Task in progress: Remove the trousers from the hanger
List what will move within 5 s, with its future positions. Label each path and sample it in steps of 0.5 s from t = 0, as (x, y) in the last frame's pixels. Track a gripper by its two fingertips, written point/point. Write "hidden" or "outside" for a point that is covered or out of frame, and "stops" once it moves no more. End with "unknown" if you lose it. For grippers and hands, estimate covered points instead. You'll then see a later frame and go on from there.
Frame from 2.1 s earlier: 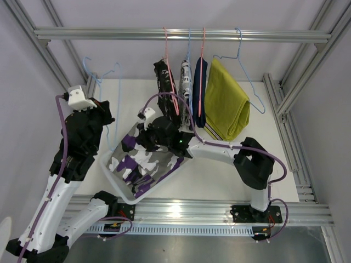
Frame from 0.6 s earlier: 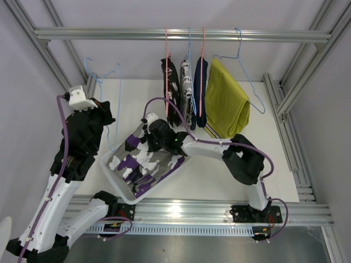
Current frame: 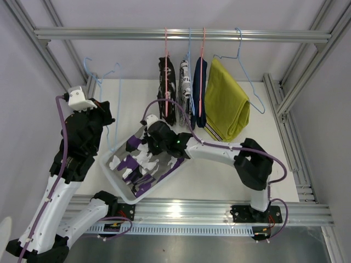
light blue wire hanger: (109, 103) (109, 103) (109, 103) (109, 103) (109, 103) (109, 103) (109, 103) (110, 101) (115, 99) (115, 90) (103, 81)
robot's left gripper: (107, 102)/(107, 102) (107, 102)/(107, 102) (107, 102)/(107, 102) (107, 102)/(107, 102) (107, 102)/(107, 102) (108, 102)/(108, 102) (109, 102)/(109, 102) (108, 102)/(108, 102) (113, 99)/(113, 99) (113, 89)/(113, 89) (98, 81)/(98, 81)
robot's right gripper: (149, 148)/(150, 148) (151, 162)/(151, 162) (156, 171)/(156, 171) (143, 170)/(143, 170) (143, 177)/(143, 177) (142, 167)/(142, 167) (146, 153)/(146, 153) (152, 159)/(152, 159) (161, 153)/(166, 148) (192, 152)/(201, 146) (193, 157)/(201, 151)

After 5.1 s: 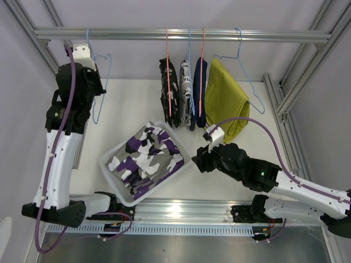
light blue wire hanger: (99, 78) (99, 72) (103, 69) (105, 68) (107, 68) (108, 67) (107, 65) (107, 63) (107, 64) (108, 65) (105, 65)
robot's left gripper: (97, 78)/(97, 78) (97, 72)/(97, 72) (99, 72)/(99, 72) (99, 72)/(99, 72) (102, 75)/(103, 75) (105, 88)/(108, 87) (102, 92)/(108, 91) (105, 85)/(114, 83) (120, 78)/(129, 76) (125, 77)/(134, 75) (126, 74)/(136, 73)

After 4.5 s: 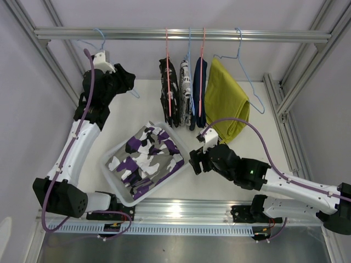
light blue wire hanger: (108, 65) (105, 65) (106, 65) (107, 65) (106, 65) (105, 65) (106, 65) (115, 65) (120, 65) (120, 66) (117, 67)
robot's left gripper: (125, 77)/(134, 76) (125, 74)/(135, 73) (121, 78)/(132, 76) (125, 85)/(135, 83) (126, 78)/(136, 76) (127, 77)/(129, 76) (124, 77)/(129, 76) (127, 80)/(127, 80) (117, 83)/(117, 83) stops

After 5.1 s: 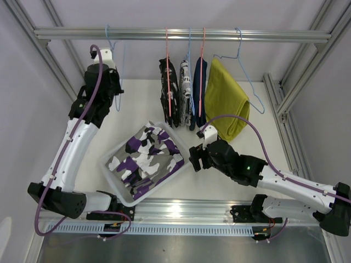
pink wire hanger: (168, 74) (168, 74) (168, 74) (168, 74) (168, 74) (168, 74) (168, 74) (168, 74) (167, 74) (167, 68) (164, 65)
black trousers with white splashes: (170, 92) (170, 92) (170, 92) (170, 92) (170, 92) (170, 92) (170, 92) (170, 92) (171, 87) (172, 80) (171, 78)
robot's left gripper: (114, 80)/(115, 80) (101, 85)/(114, 83) (96, 84)/(116, 83) (125, 104)/(142, 105) (137, 100)/(148, 102) (150, 70)/(159, 70) (166, 73)/(174, 69) (178, 73)/(183, 71) (178, 75)/(178, 75) (180, 71)/(180, 71) (178, 64)/(178, 64)
robot's right gripper: (190, 158)/(204, 150) (190, 159)/(204, 150) (191, 157)/(205, 148) (195, 132)/(213, 123) (204, 138)/(222, 129) (213, 149)/(231, 140) (215, 149)/(234, 141) (213, 151)/(232, 142) (213, 152)/(232, 144) (214, 152)/(233, 144) (216, 152)/(235, 144)

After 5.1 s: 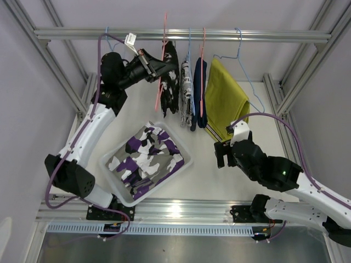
pink wire hanger: (162, 65) (142, 78) (136, 99) (135, 114) (136, 117) (134, 118) (133, 120) (132, 121) (133, 121) (138, 115) (141, 112)
black trousers with white splashes: (170, 79) (157, 89) (151, 105) (149, 115) (153, 117) (154, 118) (153, 118) (151, 117) (152, 116) (154, 121) (159, 117)
robot's left gripper: (175, 65)/(175, 65) (153, 76)/(153, 76) (141, 107)/(141, 107) (143, 117)/(143, 117) (143, 121)/(143, 121) (138, 122)/(138, 122) stops
robot's right gripper: (216, 152)/(235, 145) (211, 151)/(230, 144) (202, 154)/(220, 145) (183, 158)/(199, 147) (146, 143)/(164, 129) (142, 129)/(161, 115) (146, 125)/(163, 113) (147, 116)/(150, 114) (148, 116)/(149, 114) (153, 115)/(154, 114) (155, 113)/(157, 112)

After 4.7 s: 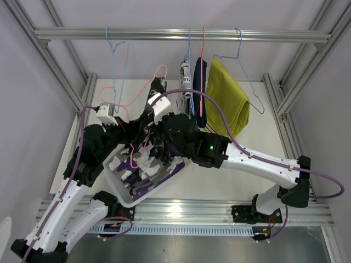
pink wire hanger: (140, 112) (141, 111) (141, 110) (140, 120) (141, 122) (143, 123) (144, 123) (145, 121) (143, 118) (139, 118) (135, 118)
black trousers with white splashes: (156, 123) (162, 111) (166, 107) (170, 120) (171, 124) (177, 129) (188, 126) (197, 120) (206, 111) (224, 106) (211, 118)
robot's right gripper: (153, 117)/(155, 115) (162, 105)/(164, 103) (176, 96)/(178, 95) (181, 116)/(183, 115) (183, 125)/(184, 124) (193, 138)/(195, 137) (210, 132)/(212, 131) (216, 121)/(218, 120) (219, 105)/(221, 104) (240, 91)/(242, 90) (226, 102)/(228, 102)

